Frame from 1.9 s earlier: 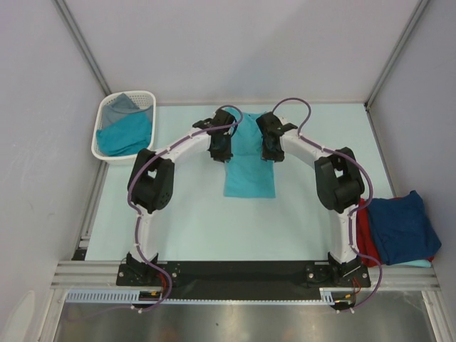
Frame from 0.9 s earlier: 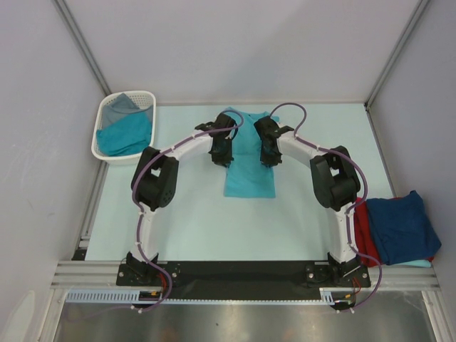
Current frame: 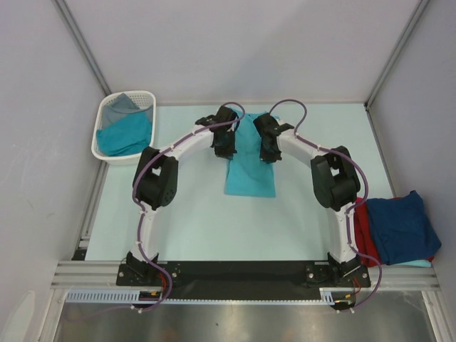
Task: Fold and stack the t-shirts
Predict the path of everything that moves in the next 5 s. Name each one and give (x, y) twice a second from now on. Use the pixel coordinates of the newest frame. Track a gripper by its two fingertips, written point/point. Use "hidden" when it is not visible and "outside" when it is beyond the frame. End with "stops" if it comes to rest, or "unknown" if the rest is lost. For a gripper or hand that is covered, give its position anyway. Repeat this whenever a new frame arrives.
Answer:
robot's left gripper: (231, 158)/(231, 158) (234, 148)/(234, 148) (229, 152)/(229, 152) (230, 152)/(230, 152) (230, 149)/(230, 149) (224, 150)/(230, 149) (223, 140)/(230, 139) (224, 140)/(231, 139) (225, 141)/(231, 140) stops
robot's right gripper: (268, 162)/(268, 162) (266, 152)/(266, 152) (270, 156)/(270, 156) (271, 157)/(271, 157) (274, 155)/(274, 155) (271, 154)/(277, 154) (269, 144)/(275, 145) (264, 145)/(270, 146) (266, 149)/(271, 150) stops

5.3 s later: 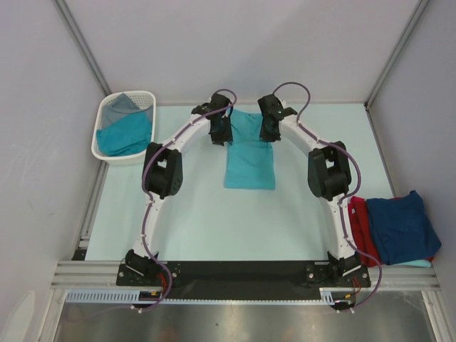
robot's left gripper: (224, 145)/(231, 143) (224, 145)/(230, 144) (224, 145)/(230, 144) (221, 142)/(228, 141) (236, 158)/(242, 157) (236, 170)/(242, 169) (237, 177)/(241, 177) (225, 162)/(232, 162) (223, 184)/(228, 184) (234, 168)/(237, 168) (235, 183)/(236, 183)
robot's right gripper: (267, 141)/(267, 141) (267, 145)/(267, 145) (271, 147)/(271, 147) (260, 139)/(279, 143) (258, 158)/(260, 158) (259, 165)/(259, 165) (258, 170)/(261, 170) (264, 157)/(277, 159) (270, 187)/(270, 187) (265, 177)/(265, 177) (268, 185)/(268, 185)

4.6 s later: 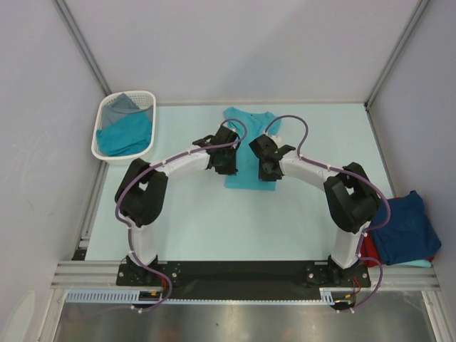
teal t-shirt: (251, 150) (251, 150) (251, 150) (251, 150) (251, 150) (251, 150) (251, 150) (251, 150) (251, 157) (253, 171) (252, 177)
robot's left gripper: (233, 174)/(235, 174) (236, 184)/(237, 184) (230, 183)/(234, 182) (224, 176)/(229, 176) (221, 183)/(226, 183) (221, 182)/(225, 182) (224, 184)/(228, 184) (228, 185)/(228, 185) (227, 194)/(227, 194) (228, 210)/(228, 210) (222, 218)/(222, 218)
robot's right gripper: (267, 179)/(267, 179) (268, 186)/(268, 186) (265, 182)/(274, 182) (269, 183)/(280, 184) (271, 189)/(281, 190) (271, 188)/(278, 188) (271, 188)/(277, 188) (272, 188)/(274, 189) (276, 196)/(276, 196) (275, 217)/(275, 217) (276, 222)/(276, 222)

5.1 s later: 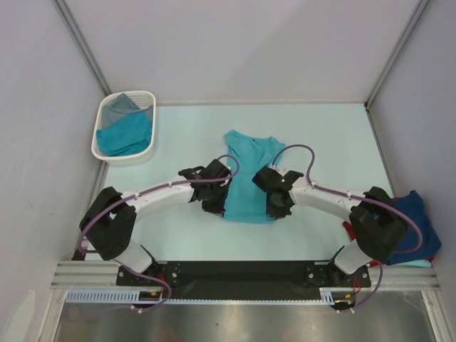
teal t-shirt: (252, 178) (254, 170) (254, 164) (253, 159) (252, 154) stops
robot's left gripper: (223, 214)/(223, 214) (231, 185)/(231, 185) (228, 158)/(228, 158) (229, 142)/(229, 142) (227, 123)/(227, 123) (224, 128)/(224, 128) (226, 128)/(226, 128) (227, 131)/(227, 131) (213, 122)/(221, 120) (240, 144)/(240, 144) (240, 161)/(240, 161)
robot's right gripper: (275, 217)/(275, 217) (278, 190)/(278, 190) (279, 162)/(279, 162) (277, 146)/(277, 146) (277, 131)/(277, 131) (272, 131)/(272, 131) (277, 132)/(277, 132) (278, 137)/(278, 137) (274, 132)/(290, 136) (261, 149)/(261, 149) (264, 161)/(264, 161)

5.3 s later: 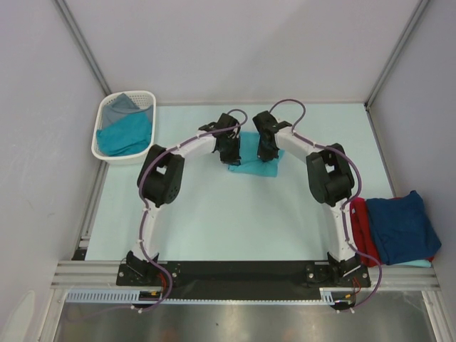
robot's left gripper: (240, 166)/(240, 166) (237, 143)/(237, 143) (240, 169)/(240, 169) (239, 179)/(239, 179) (246, 145)/(246, 145) (242, 174)/(242, 174) (245, 135)/(245, 135) (238, 158)/(238, 158) (242, 136)/(242, 136) (244, 148)/(244, 148) (241, 156)/(241, 156)
robot's right gripper: (264, 161)/(264, 161) (259, 142)/(259, 142) (263, 168)/(263, 168) (264, 175)/(264, 175) (263, 147)/(263, 147) (265, 169)/(265, 169) (267, 135)/(267, 135) (270, 157)/(270, 157) (263, 135)/(263, 135) (259, 149)/(259, 149) (264, 153)/(264, 153)

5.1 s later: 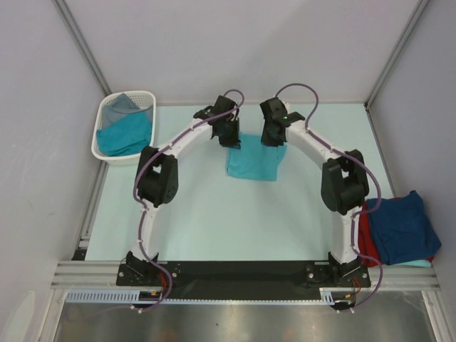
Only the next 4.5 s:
robot's left gripper: (240, 148)/(240, 148) (243, 165)/(243, 165) (241, 172)/(241, 172) (233, 165)/(234, 165) (227, 173)/(229, 173) (223, 169)/(226, 169) (227, 166)/(231, 166) (224, 162)/(231, 162) (230, 169)/(237, 169) (232, 172)/(233, 172)
robot's right gripper: (267, 145)/(267, 145) (270, 172)/(270, 172) (270, 174)/(270, 174) (277, 168)/(284, 169) (276, 177)/(287, 178) (273, 181)/(284, 182) (272, 180)/(283, 181) (272, 179)/(283, 180) (271, 178)/(282, 179) (273, 178)/(275, 179)

